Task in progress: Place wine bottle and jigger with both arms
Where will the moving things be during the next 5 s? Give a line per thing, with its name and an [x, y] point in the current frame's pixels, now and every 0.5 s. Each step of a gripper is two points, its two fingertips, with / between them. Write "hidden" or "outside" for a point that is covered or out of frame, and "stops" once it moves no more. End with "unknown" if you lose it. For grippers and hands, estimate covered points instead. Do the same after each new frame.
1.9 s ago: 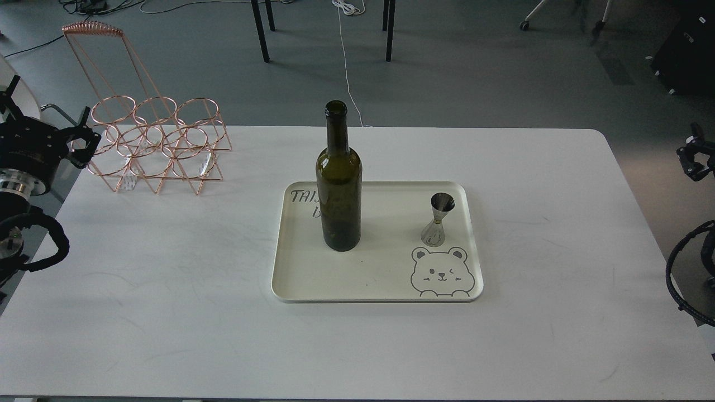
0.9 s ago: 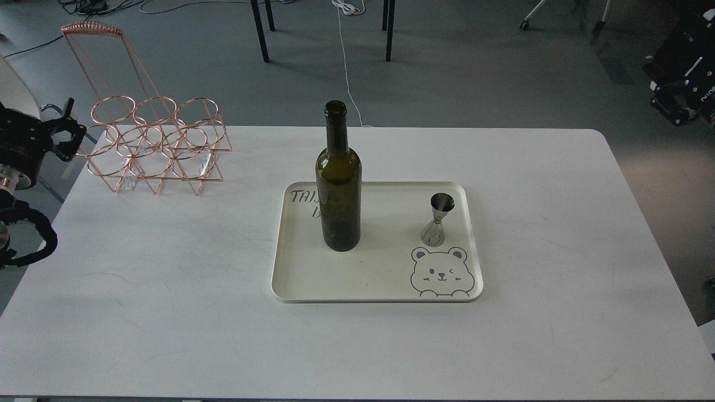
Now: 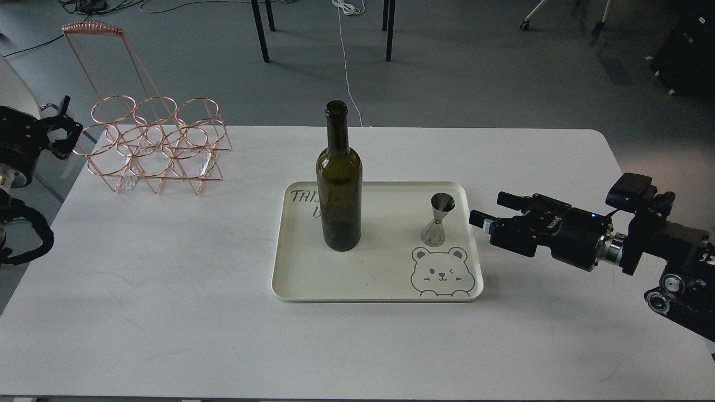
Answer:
steel jigger: [438, 219] [438, 219] [438, 219] [438, 219] [441, 209] [499, 145] [576, 159] [583, 200] [580, 213] [574, 216] [571, 218]
robot's left gripper: outside/[63, 97] outside/[60, 102] outside/[65, 108] outside/[51, 110] outside/[48, 107] outside/[35, 102] outside/[41, 102] outside/[45, 98] outside/[42, 92] outside/[33, 90] outside/[32, 55]
robot's right gripper: [469, 221]/[494, 202] [426, 236]/[448, 216] [433, 227]/[453, 210] [426, 217]/[442, 204] [435, 211]/[437, 210] [490, 142]/[492, 140] [575, 163]/[578, 162] [574, 207]/[582, 206] [569, 209]/[585, 207] [564, 222]/[592, 218] [650, 171]/[680, 181]

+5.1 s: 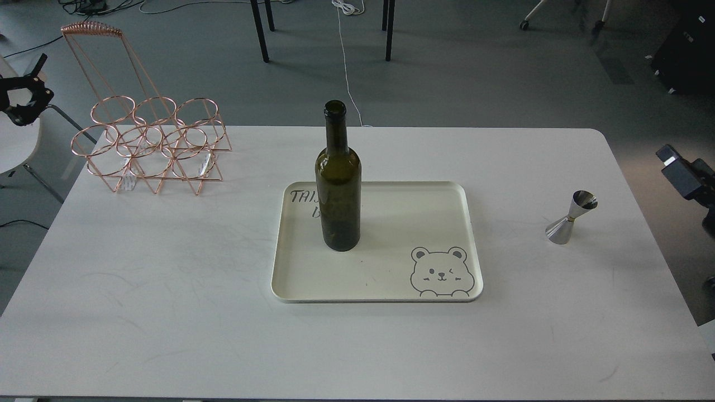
dark green wine bottle: [340, 188] [340, 188] [340, 188] [340, 188] [340, 188] [317, 169] [245, 111] [173, 54] [163, 73] [165, 86] [176, 110]
robot's left gripper: outside/[44, 52] [136, 57]/[137, 98] [273, 149]/[243, 128] [339, 127]/[306, 96] [360, 130]/[332, 104] [359, 129]/[351, 122] [301, 36]/[292, 30] outside outside [156, 2]/outside [180, 44]/[152, 34]
robot's right gripper: [671, 135]/[696, 150] [679, 53]/[675, 88] outside/[684, 70] outside/[676, 65] outside/[681, 64] outside/[680, 65] outside/[684, 64] outside/[685, 58] stops

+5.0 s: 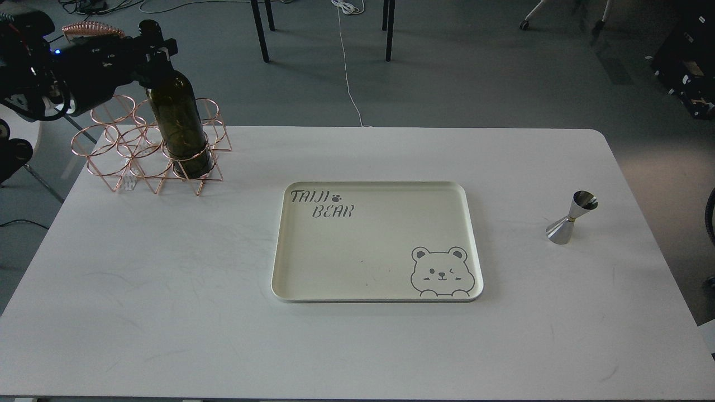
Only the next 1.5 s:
robot's left gripper: [182, 47]/[148, 35] [178, 46]/[134, 34] outside outside
robot's right gripper: outside/[688, 58] outside/[689, 58] outside/[700, 59] outside

